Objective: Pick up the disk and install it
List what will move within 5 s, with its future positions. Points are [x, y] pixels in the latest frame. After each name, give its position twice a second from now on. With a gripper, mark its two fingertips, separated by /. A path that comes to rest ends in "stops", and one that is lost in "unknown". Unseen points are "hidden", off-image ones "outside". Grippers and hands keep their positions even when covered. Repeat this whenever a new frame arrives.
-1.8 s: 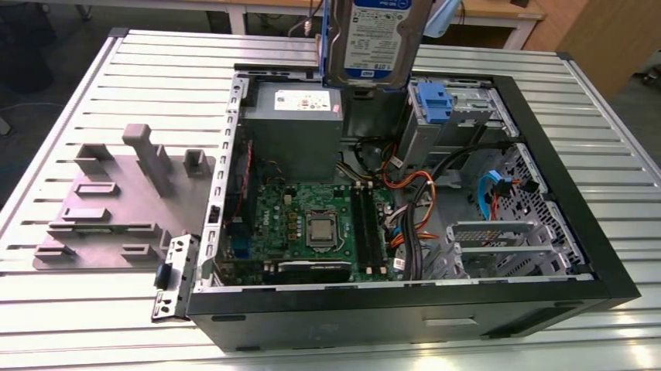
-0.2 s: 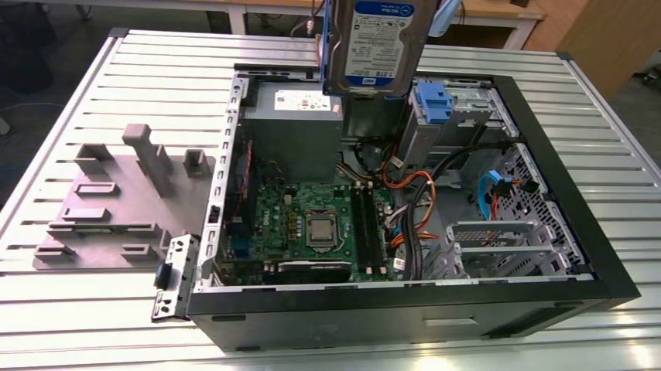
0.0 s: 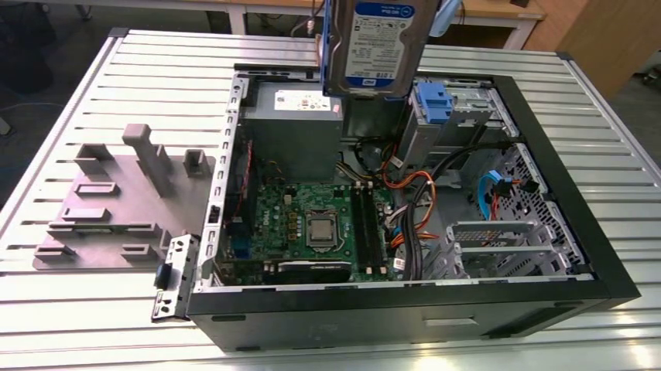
hard disk in blue caddy: [376, 37] [377, 39] [379, 41] [380, 43] [381, 46] [382, 48] [382, 48] [383, 50] [384, 52] [385, 54] [387, 59]
gripper: outside/[388, 4] outside/[389, 6] outside/[390, 8] outside/[391, 11] [389, 1]/[392, 15] [389, 3]/[393, 17] [389, 4]/[393, 18] [390, 4]/[393, 18] [390, 6]/[394, 20] [391, 9]/[395, 24] [393, 14]/[397, 29]

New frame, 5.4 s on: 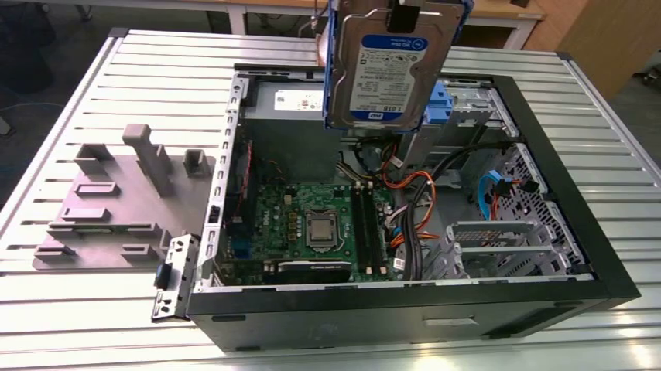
hard disk in blue caddy: [389, 64] [392, 70] [394, 75] [397, 81] [399, 86] [401, 89] [403, 92] [404, 94] [404, 95] [405, 99] [407, 104]
gripper: [395, 18]/[399, 34] [397, 25]/[401, 41] [399, 31]/[404, 48] [401, 37]/[406, 55] [403, 42]/[408, 60] [404, 46]/[409, 64] [406, 49]/[411, 68] [406, 51]/[411, 71] [407, 52]/[412, 72] [408, 56]/[414, 76] [410, 62]/[416, 82]

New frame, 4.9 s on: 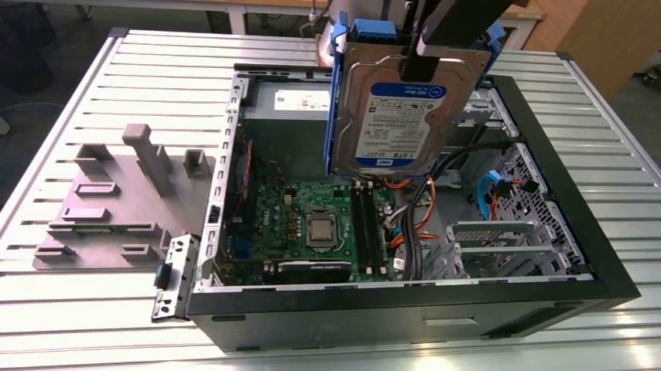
hard disk in blue caddy: [407, 103] [408, 107] [410, 112] [411, 115] [411, 115] [411, 116] [411, 117] [413, 119] [415, 121] [425, 122] [434, 124]
gripper: [410, 61]/[415, 81] [412, 67]/[418, 88] [413, 71]/[419, 92] [413, 71]/[419, 93] [413, 72]/[420, 94] [413, 73]/[419, 95] [413, 74]/[419, 96] [413, 75]/[419, 97] [416, 78]/[422, 100] [426, 81]/[433, 103] [439, 83]/[446, 105]

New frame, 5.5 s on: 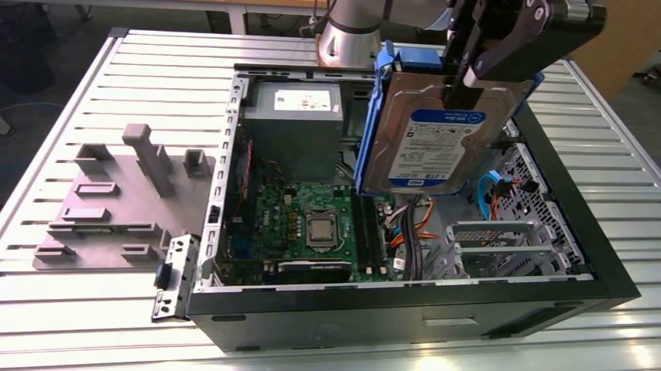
hard disk in blue caddy: [444, 126] [445, 126] [446, 129] [448, 135] [452, 146] [461, 152] [474, 155] [493, 158] [509, 159] [524, 159] [535, 162]
gripper: [448, 84]/[456, 106] [449, 84]/[457, 106] [450, 87]/[458, 109] [454, 95]/[462, 118] [458, 106]/[467, 130] [463, 114]/[472, 138] [478, 116]/[488, 140] [498, 117]/[509, 141] [515, 118]/[527, 142] [531, 119]/[543, 143] [542, 120]/[555, 144]

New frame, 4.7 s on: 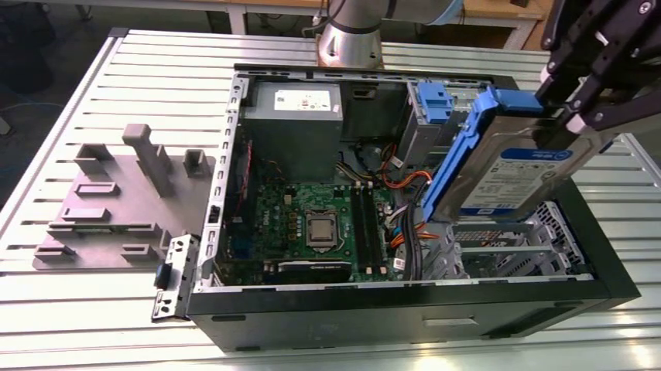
hard disk in blue caddy: [530, 160] [539, 163] [548, 167] [557, 170] [560, 173] [562, 176] [562, 179] [562, 182] [562, 185] stops
gripper: [536, 120]/[549, 143] [546, 121]/[560, 144] [557, 123]/[570, 147] [564, 130]/[579, 153] [567, 135]/[581, 159] [571, 140]/[585, 163] [574, 144]/[588, 167] [575, 147]/[589, 171] [573, 149]/[587, 173] stops

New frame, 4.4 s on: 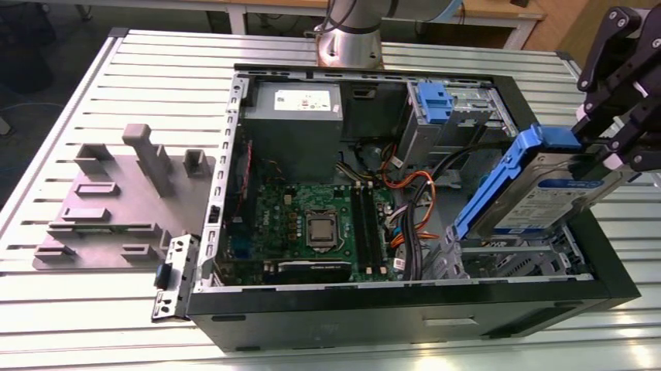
hard disk in blue caddy: [562, 188] [561, 189] [560, 191] [559, 192] [557, 195] [553, 199] [547, 203] [541, 208] [536, 213] [532, 217] [530, 219]
gripper: [571, 151]/[585, 175] [573, 152]/[587, 176] [571, 155]/[585, 179] [570, 156]/[584, 180] [568, 159]/[581, 182] [562, 166]/[574, 189] [556, 172]/[568, 195] [551, 178]/[562, 201] [545, 184]/[556, 207] [540, 190]/[551, 212] [536, 195]/[546, 217]

